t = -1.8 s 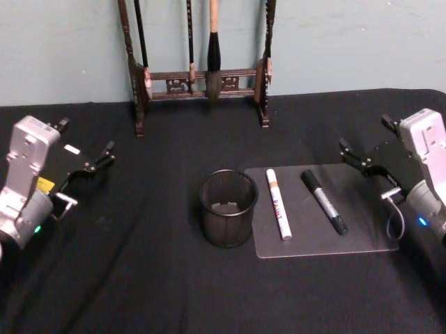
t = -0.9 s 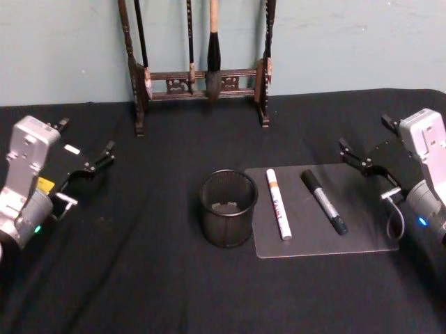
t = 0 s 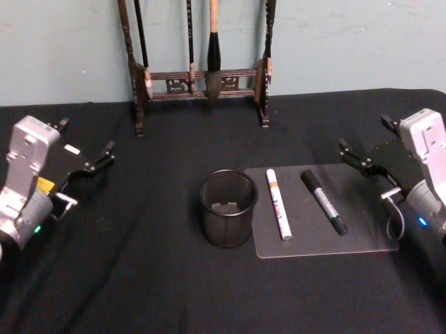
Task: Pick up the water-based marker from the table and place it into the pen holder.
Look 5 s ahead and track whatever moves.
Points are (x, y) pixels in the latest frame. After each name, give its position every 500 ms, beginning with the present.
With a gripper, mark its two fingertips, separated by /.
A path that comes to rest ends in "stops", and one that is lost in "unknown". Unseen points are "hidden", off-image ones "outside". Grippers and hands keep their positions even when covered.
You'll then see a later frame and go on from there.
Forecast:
robot's right gripper: (344, 145)/(385, 122) (344, 145)/(385, 122) (337, 151)/(376, 130) (322, 165)/(357, 145) (309, 181)/(342, 161) (303, 189)/(335, 169) (300, 196)/(331, 177) (300, 200)/(331, 181) (301, 199)/(329, 181) (308, 194)/(322, 185) (312, 191)/(320, 186)

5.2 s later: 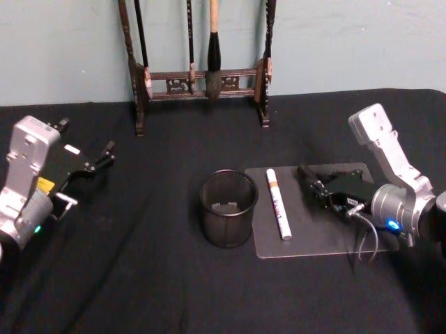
black marker: (325, 193) (307, 151) (288, 120) (263, 136) (238, 152) (221, 162) (215, 166) (219, 175) (228, 188) (232, 193) (232, 193)
robot's right gripper: (311, 184)/(319, 179) (307, 127)/(316, 122) (268, 106)/(278, 99) (235, 132)/(244, 125) (219, 145)/(228, 137) (210, 153)/(218, 146) (202, 158)/(210, 151) (200, 159)/(212, 148) (193, 165)/(219, 141) (204, 158)/(237, 130) (254, 136)/(291, 114)

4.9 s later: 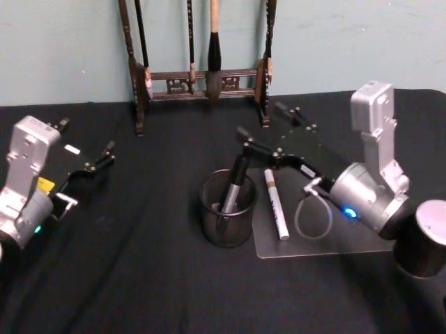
white paint marker: (276, 205) (276, 205) (276, 205) (276, 205) (276, 205) (276, 205) (276, 205) (276, 205) (282, 204) (285, 202) (286, 192)
robot's right gripper: (242, 136)/(279, 112) (277, 158)/(313, 137) (276, 185)/(309, 164) (262, 192)/(294, 171) (257, 196)/(289, 175) (258, 200)/(289, 180) (258, 201)/(290, 180) (260, 199)/(287, 181) (267, 194)/(280, 186) (272, 192)/(277, 188) (272, 191)/(277, 187)

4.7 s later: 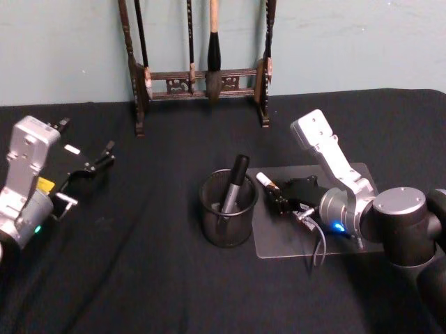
white paint marker: (286, 201) (287, 186) (286, 166) (279, 144) (255, 145) (233, 153) (224, 158) (216, 161) (213, 165) (214, 183) (215, 199)
robot's right gripper: (272, 192)/(277, 188) (272, 185)/(278, 182) (273, 147)/(279, 143) (270, 127)/(277, 123) (245, 128)/(251, 123) (221, 140)/(228, 135) (212, 144)/(218, 139) (205, 148)/(211, 143) (202, 151)/(208, 146) (197, 153)/(211, 142) (189, 160)/(218, 136)

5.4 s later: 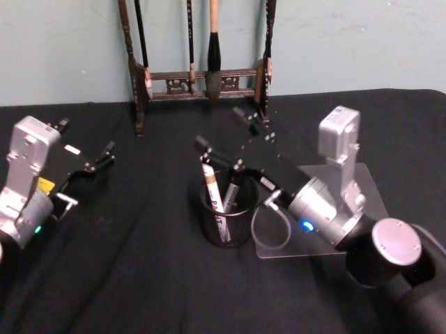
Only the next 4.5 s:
robot's right gripper: (200, 142)/(236, 115) (266, 102)/(307, 80) (303, 136)/(344, 117) (310, 148)/(350, 131) stops

